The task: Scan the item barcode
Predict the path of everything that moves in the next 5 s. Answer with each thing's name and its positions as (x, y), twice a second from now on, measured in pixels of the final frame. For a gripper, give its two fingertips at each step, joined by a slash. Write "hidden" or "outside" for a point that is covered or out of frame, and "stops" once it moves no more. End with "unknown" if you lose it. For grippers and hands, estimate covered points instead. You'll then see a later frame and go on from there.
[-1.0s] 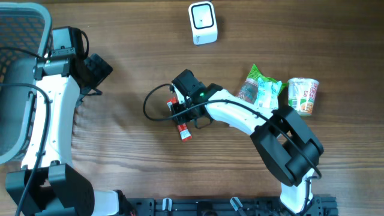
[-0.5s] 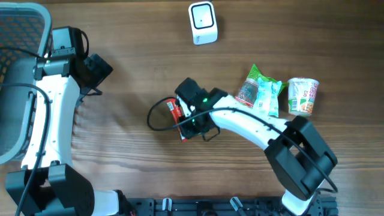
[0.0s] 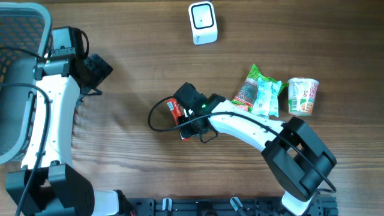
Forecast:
red stick packet: (178, 119) (177, 119) (190, 115) (193, 116) (193, 109) (210, 81) (228, 41) (219, 32) (212, 25) hidden (233, 88)
robot's right gripper: (183, 132)/(190, 130) (183, 132)/(183, 132) (209, 129)/(210, 128) (208, 131)/(208, 130) (204, 124)/(205, 123) (220, 113)/(221, 113) (236, 35)/(237, 34) (218, 20)/(218, 20) (217, 35)/(218, 35) (238, 69)/(239, 69) (235, 75)/(261, 70)

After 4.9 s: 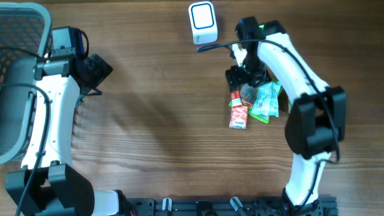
robot's left gripper: (80, 94)/(103, 71) (80, 94)/(103, 71) (80, 94)/(103, 71) (80, 94)/(103, 71) (80, 94)/(103, 71) (80, 94)/(103, 71) (80, 94)/(103, 71) (79, 92)/(102, 69) (42, 141)/(70, 117) (52, 117)/(77, 116) (103, 114)/(129, 110)
robot's right gripper: (231, 91)/(253, 86) (250, 68)/(284, 59) (321, 119)/outside (298, 112)/(339, 103) (287, 105)/(320, 102) (274, 111)/(305, 109) stops

